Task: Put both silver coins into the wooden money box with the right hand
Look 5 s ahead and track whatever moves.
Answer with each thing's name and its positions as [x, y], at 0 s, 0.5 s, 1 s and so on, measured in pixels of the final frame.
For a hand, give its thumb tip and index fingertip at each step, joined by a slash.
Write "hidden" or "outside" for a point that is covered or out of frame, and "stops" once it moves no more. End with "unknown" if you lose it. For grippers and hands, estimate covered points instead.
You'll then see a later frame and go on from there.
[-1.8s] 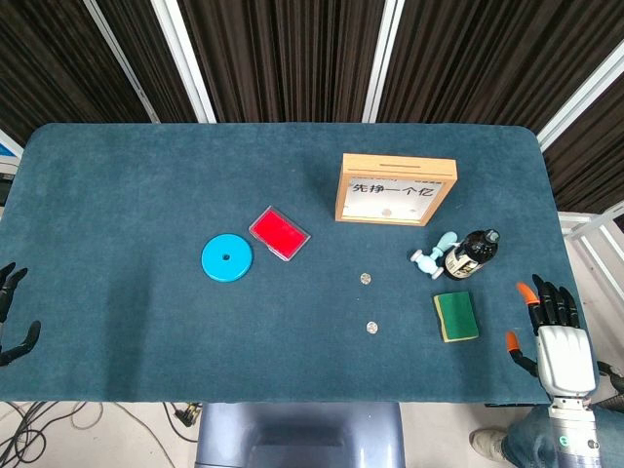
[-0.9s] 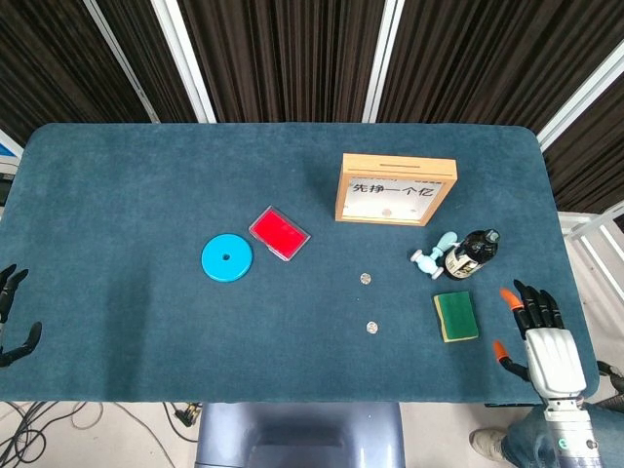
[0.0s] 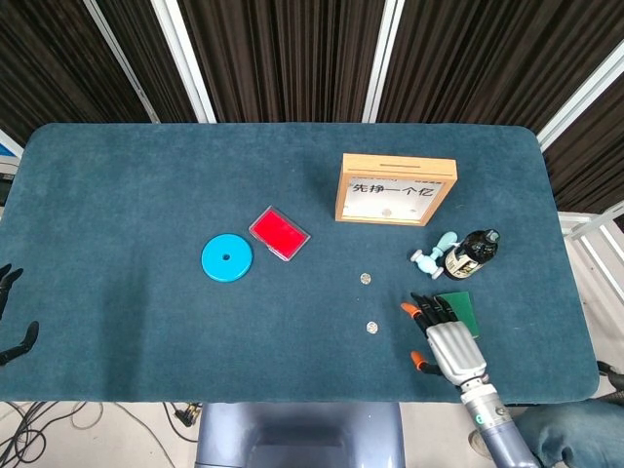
right robot hand: [413, 353]/[403, 305] [403, 354]/[392, 314] [391, 351]/[381, 321] [383, 346]/[373, 322] [380, 344]/[371, 322] [378, 344]/[370, 325] [377, 340]/[370, 326] [374, 335]/[371, 326] [372, 331]/[370, 324] [371, 326]/[369, 322] [371, 325]/[369, 320]

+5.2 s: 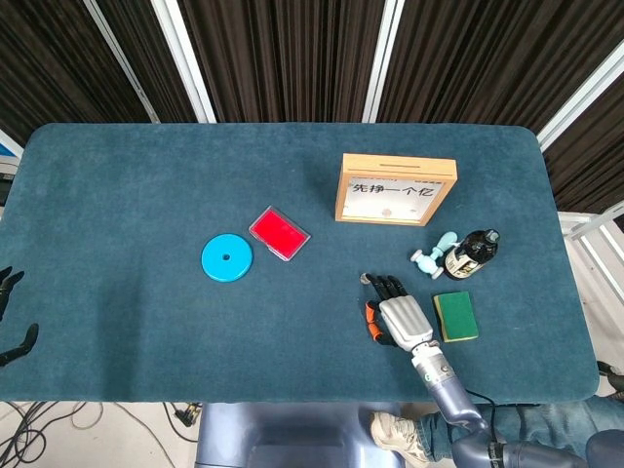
silver coin: [372, 324] [376, 320] [387, 285] [391, 236] [393, 187] [403, 160] [405, 156] [403, 159] stops
left robot hand: [36, 325]/[23, 272] [36, 325]/[24, 274] [35, 326]/[24, 274] [34, 324]/[21, 273] [29, 322]/[14, 273] [25, 324]/[11, 276] stops
right robot hand: [371, 326]/[370, 321] [375, 322]/[373, 318] [385, 287]/[384, 282] [388, 238]/[387, 233] [390, 189]/[389, 184] [400, 162]/[399, 157] [402, 158]/[401, 153] [401, 161]/[400, 156] stops

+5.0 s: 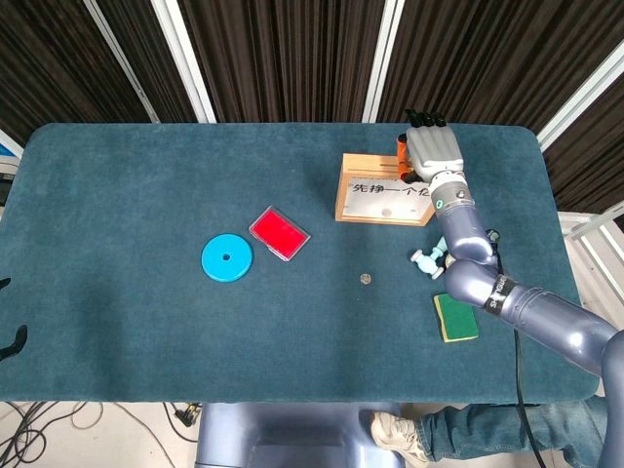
silver coin: [404, 163] [405, 165] [386, 212] stops
right robot hand: [402, 165]/[401, 160] [403, 166]/[402, 161] [404, 169]/[402, 163] [411, 178]/[407, 163] [422, 243]/[417, 222] [420, 292]/[414, 271] [403, 295]/[397, 277] [385, 290]/[379, 274] [374, 286]/[368, 273] stops

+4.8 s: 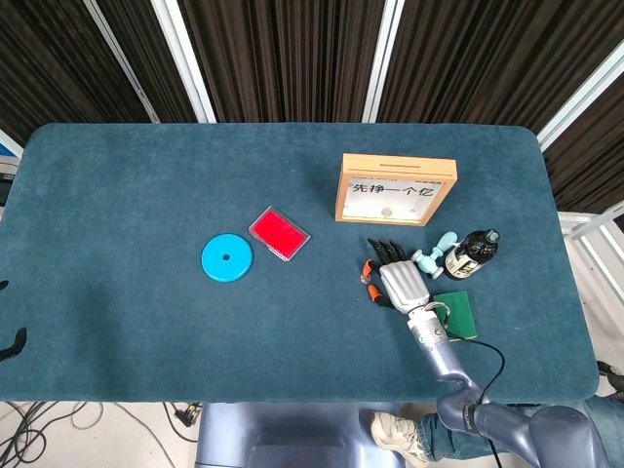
silver coin: [366, 279] [366, 279] [366, 279] [366, 279] [366, 279] [366, 277] [374, 259] [369, 220] [369, 181] [375, 152] [381, 155]
right robot hand: [371, 286]/[365, 275] [369, 286]/[364, 275] [368, 285]/[363, 275] [367, 283]/[363, 275] [367, 281]/[365, 276] [367, 279]/[366, 274] [375, 261]/[373, 256] [370, 222]/[369, 217] [370, 183]/[369, 178] [377, 155]/[376, 149] [383, 158]/[382, 152]

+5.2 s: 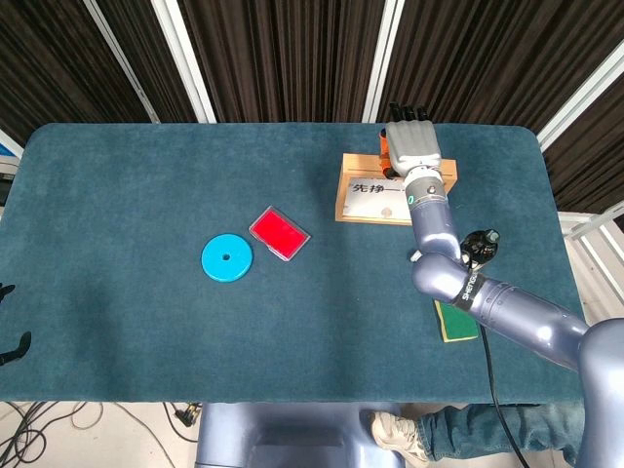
silver coin: [383, 156] [387, 159] [393, 160] [395, 163] [395, 164] [396, 164] [397, 164] [398, 165] [379, 206] [376, 213] [376, 213]
right robot hand: [385, 160]/[384, 153] [390, 162]/[389, 156] [395, 163]/[394, 157] [398, 166]/[397, 159] [399, 167]/[398, 161] [400, 167]/[399, 161] [401, 164]/[400, 159] [401, 164]/[400, 159] [402, 165]/[401, 157] [404, 180]/[401, 166] [452, 262]/[445, 227]

